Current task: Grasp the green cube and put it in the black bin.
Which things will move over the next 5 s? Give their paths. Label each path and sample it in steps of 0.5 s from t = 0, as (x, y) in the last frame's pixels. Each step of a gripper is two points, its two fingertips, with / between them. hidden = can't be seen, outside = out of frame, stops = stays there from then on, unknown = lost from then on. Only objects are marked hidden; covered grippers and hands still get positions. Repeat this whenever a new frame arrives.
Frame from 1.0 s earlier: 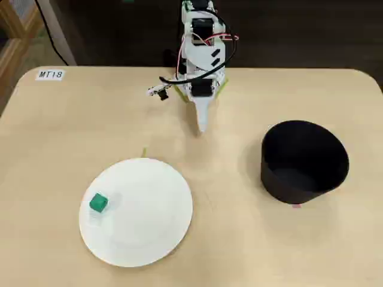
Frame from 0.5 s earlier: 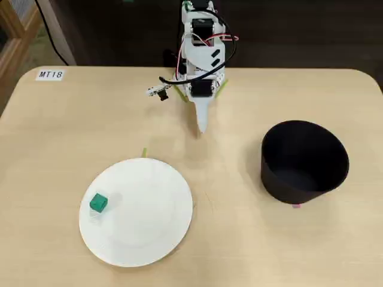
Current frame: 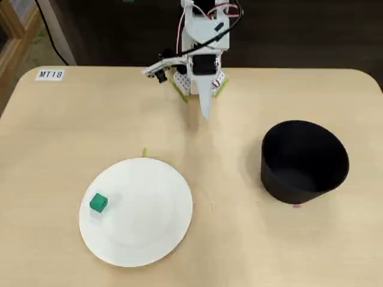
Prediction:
green cube: (99, 203) (99, 203) (99, 203) (99, 203) (99, 203) (99, 203) (101, 204) (103, 205) (160, 161) (318, 126) (314, 160)
white robot gripper: (206, 119)/(206, 116) (171, 155)/(172, 151) (123, 186)/(126, 183) (105, 194)/(108, 190) (93, 215)/(108, 193) (87, 221)/(107, 197) (92, 217)/(108, 198) (97, 213)/(109, 199) (159, 168)/(162, 156) (327, 131)/(312, 120) (330, 165)/(312, 151)

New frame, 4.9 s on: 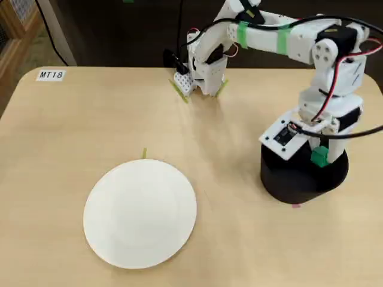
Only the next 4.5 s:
green cube: (321, 156) (286, 177) (282, 173) (278, 169) (274, 164) stops
white robot gripper: (330, 163)/(315, 150) (333, 175)/(303, 153) (289, 159)/(269, 143) (246, 143)/(236, 134) (203, 127)/(202, 124) stops

